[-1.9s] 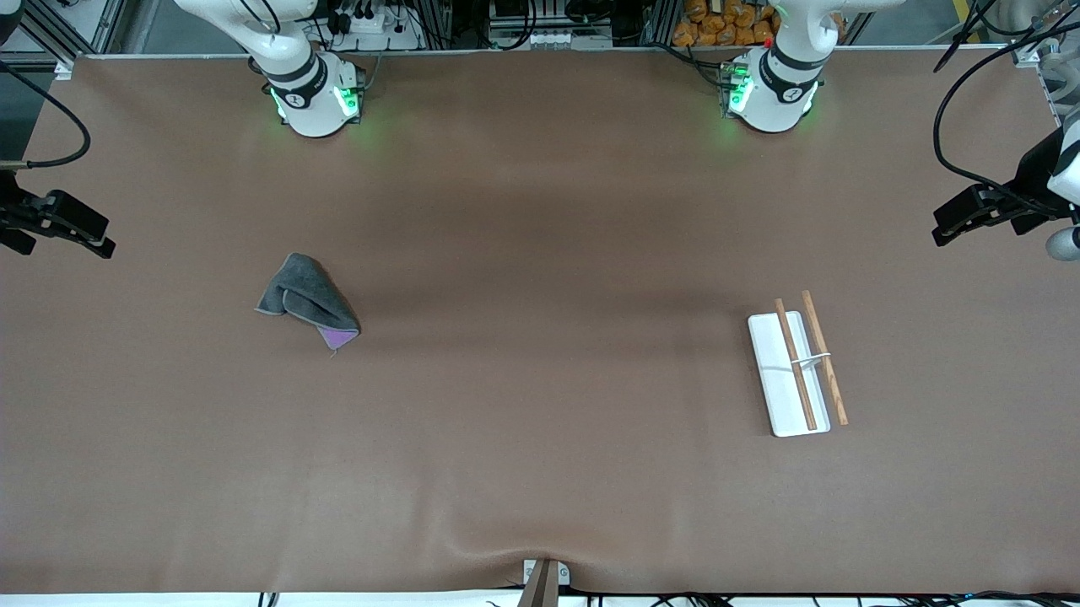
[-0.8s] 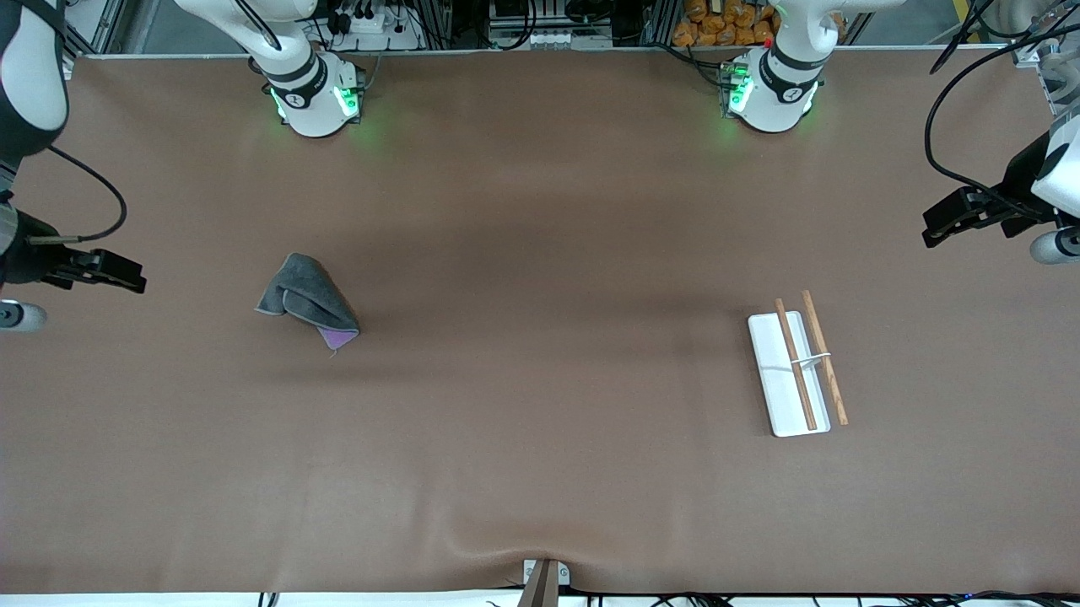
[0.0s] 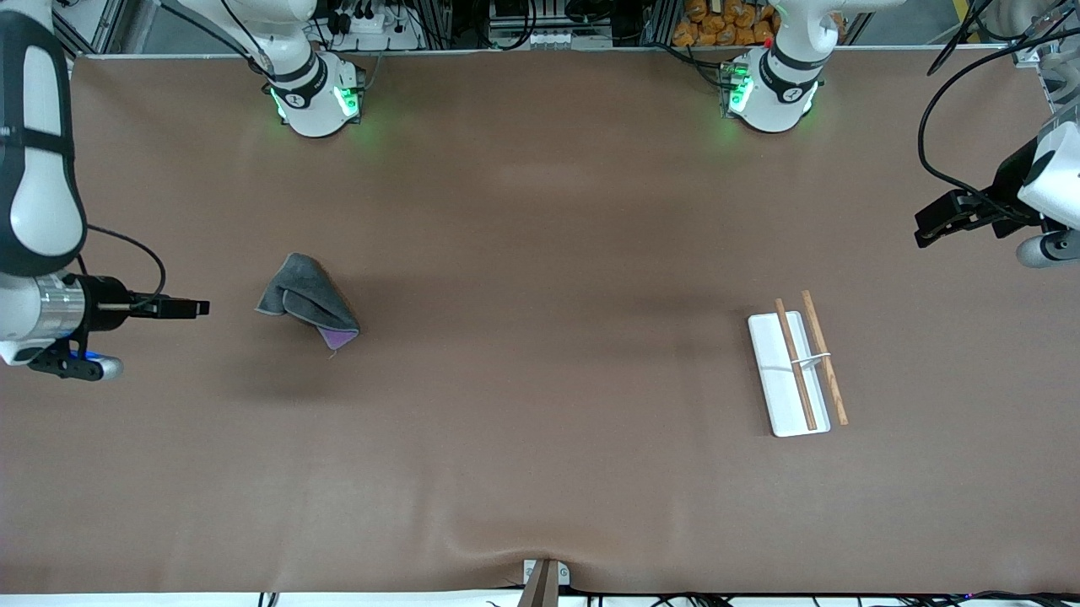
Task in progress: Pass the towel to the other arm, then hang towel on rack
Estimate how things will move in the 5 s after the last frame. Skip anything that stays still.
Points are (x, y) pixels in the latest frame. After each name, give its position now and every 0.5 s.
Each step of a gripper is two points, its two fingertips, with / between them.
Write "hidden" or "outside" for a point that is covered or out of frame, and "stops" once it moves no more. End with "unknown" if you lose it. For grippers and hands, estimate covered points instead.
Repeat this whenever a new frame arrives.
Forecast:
dark grey towel: (310, 300) (310, 300) (310, 300) (310, 300) (310, 300) (311, 300) (315, 300) (317, 300) (313, 302) (324, 307) (394, 311)
robot's left gripper: (922, 241)/(992, 232) (924, 242)/(995, 232) (925, 243)/(996, 233) (926, 244)/(997, 234) (918, 244)/(988, 235) (918, 240)/(988, 232) (927, 229)/(999, 221) (922, 231)/(993, 223) (919, 233)/(990, 226) (904, 239)/(975, 233) (824, 242)/(889, 235)
robot's right gripper: (163, 301)/(207, 307) (221, 304)/(251, 311) (247, 304)/(270, 312) (265, 304)/(286, 312) (286, 302)/(304, 307) (287, 301)/(305, 307) (282, 302)/(306, 309) (298, 302)/(315, 306) (304, 304)/(305, 304) (289, 304)/(289, 304) (378, 299)/(378, 299)

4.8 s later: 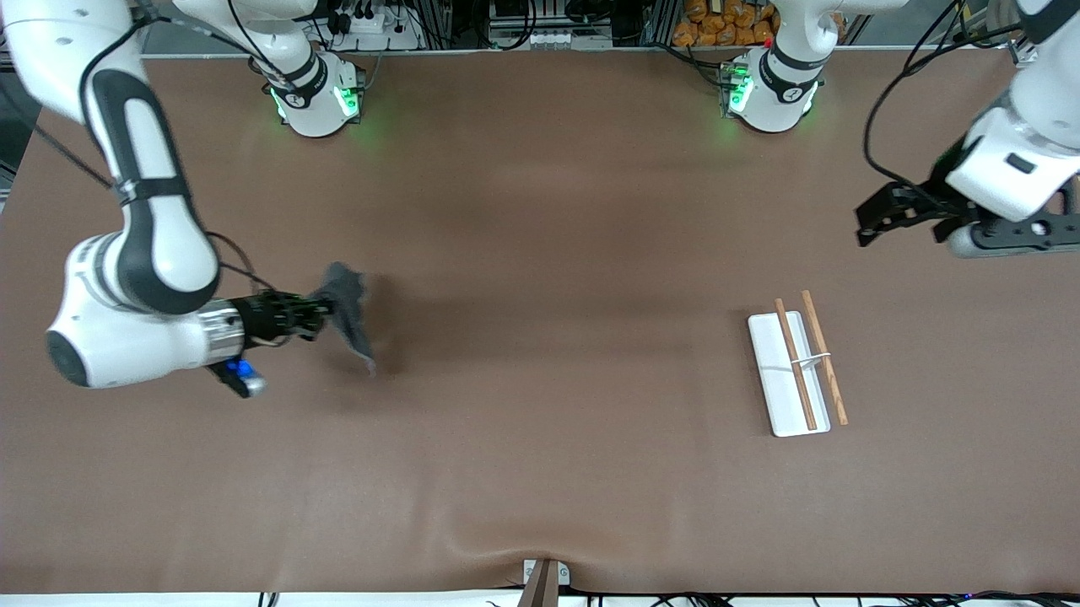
dark grey towel: (346, 314) (475, 307) (564, 298) (613, 293) (616, 292) (614, 292) (612, 290) (625, 299) (674, 327) (755, 353) (783, 368)
robot's left gripper: (863, 241)/(932, 236) (753, 264)/(809, 248) (689, 310)/(728, 281) (655, 311)/(689, 273) (646, 295)/(672, 247) (638, 293)/(662, 246) (635, 280)/(645, 259) (645, 276)/(645, 275) (720, 311)/(720, 310) (795, 331)/(796, 331) (833, 349)/(834, 348)
robot's right gripper: (331, 304)/(331, 304) (454, 294)/(454, 295) (550, 276)/(550, 277) (598, 273)/(598, 274) (603, 271)/(603, 272) (602, 272)/(603, 273) (602, 273)/(602, 274) (601, 274)/(601, 275) (593, 265)/(599, 292) (515, 277)/(530, 333) (412, 299)/(441, 343)

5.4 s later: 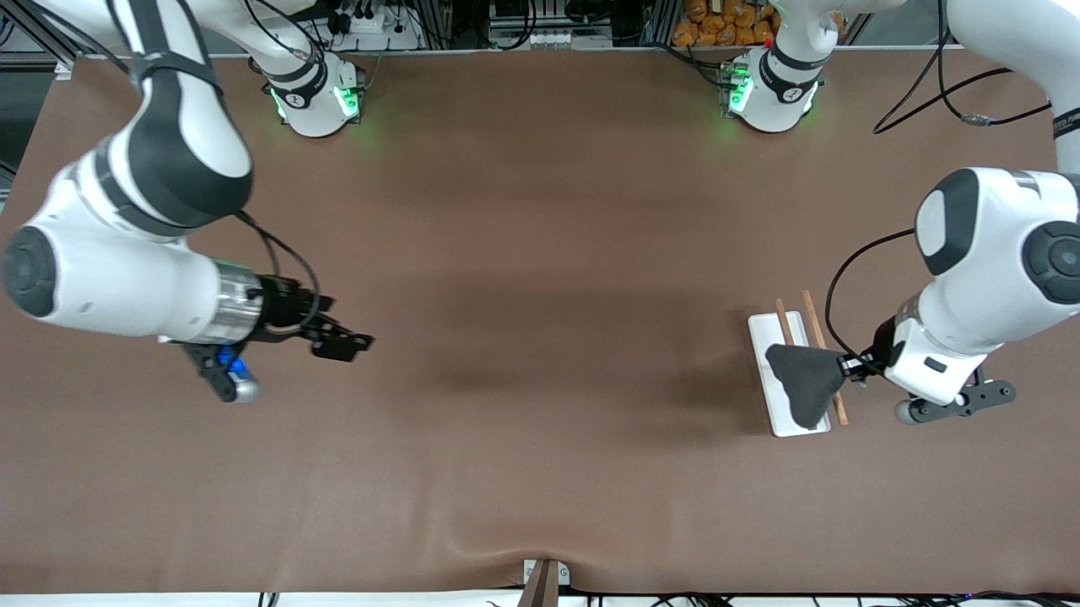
dark grey towel: (807, 381) (763, 388) (747, 382) (771, 379) (798, 376) (818, 374) (806, 377) stops
robot's left gripper: (853, 375)/(855, 374) (802, 378)/(803, 378) (786, 377)/(788, 377) (822, 376)/(824, 377) (881, 366)/(882, 366) (897, 358)/(898, 358) (889, 359)/(919, 362) (911, 352)/(976, 358) (903, 315)/(973, 317) (915, 291)/(990, 292) (916, 291)/(991, 291)
robot's right gripper: (334, 305)/(370, 341) (223, 309)/(271, 332) (95, 306)/(156, 313) (35, 289)/(101, 298) (18, 274)/(94, 279) (33, 259)/(106, 263) (24, 231)/(98, 233) (18, 224)/(93, 226) stops

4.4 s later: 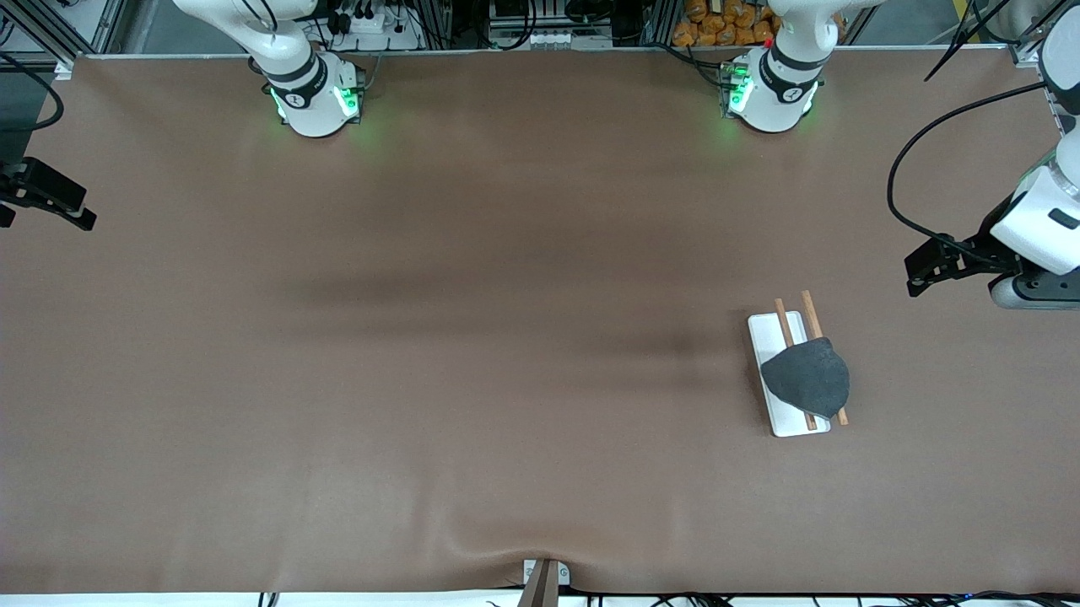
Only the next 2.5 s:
robot's left gripper: (914, 291)/(988, 293) (917, 291)/(992, 291) (911, 266)/(985, 266) (912, 245)/(983, 245) (920, 222)/(990, 219) (913, 214)/(983, 207)

